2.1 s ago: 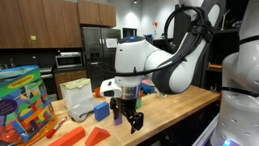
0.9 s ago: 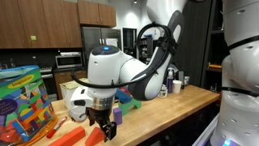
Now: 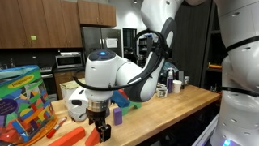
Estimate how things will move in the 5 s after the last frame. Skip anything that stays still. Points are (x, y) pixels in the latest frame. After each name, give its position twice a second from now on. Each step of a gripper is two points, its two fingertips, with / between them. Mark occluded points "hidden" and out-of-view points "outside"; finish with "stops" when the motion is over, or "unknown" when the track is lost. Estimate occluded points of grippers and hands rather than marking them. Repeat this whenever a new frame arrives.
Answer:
red triangular block: (96, 136) (96, 136) (96, 136) (96, 136) (95, 137) (92, 139) (90, 130) (94, 114) (103, 97) (117, 83) (124, 74)
gripper: (92, 124)/(102, 140) (93, 123)/(101, 139) (94, 123)/(102, 139) (95, 128)/(99, 137) (95, 130)/(98, 137) (89, 135)/(94, 142) (89, 122)/(94, 129) (91, 107)/(98, 114) (102, 91)/(108, 96) (116, 77)/(123, 81) (127, 68)/(132, 72)

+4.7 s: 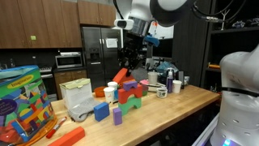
red triangular block: (123, 76) (124, 72) (125, 67) (125, 75) (133, 71) (132, 68) (131, 65) (130, 66) (130, 68) (130, 70) (129, 71)
gripper: (122, 72)/(127, 76) (131, 66)/(136, 70) (124, 62)/(129, 67) (123, 70)/(129, 75) (131, 67)/(138, 71) (131, 63)/(137, 66) (129, 62)/(134, 65) (128, 64)/(133, 67) (129, 66)/(134, 68) (128, 67)/(133, 70) (127, 68)/(131, 71)

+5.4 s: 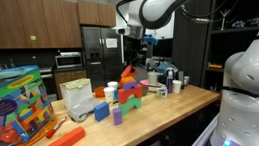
red triangular block: (129, 73) (131, 75) (130, 77) (128, 78) (128, 78) (129, 78) (130, 79) stops
gripper: (128, 69)/(132, 72) (130, 72)/(134, 75) (129, 73)/(133, 76) (127, 74)/(131, 78) (127, 74)/(130, 77) (128, 74)/(131, 77) (129, 75)/(132, 78) (128, 73)/(134, 79) (126, 72)/(134, 79) (121, 70)/(130, 78) (117, 78)/(130, 87)

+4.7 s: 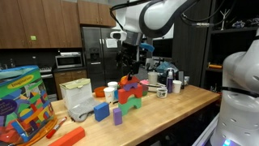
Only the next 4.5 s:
gripper: (119, 72)/(129, 80) (118, 83)/(132, 91) (126, 93)/(143, 102) (124, 94)/(142, 103) (123, 95)/(141, 105) (122, 94)/(141, 105) (124, 91)/(141, 102) (126, 86)/(140, 95) (127, 83)/(139, 92) (127, 82)/(140, 91)

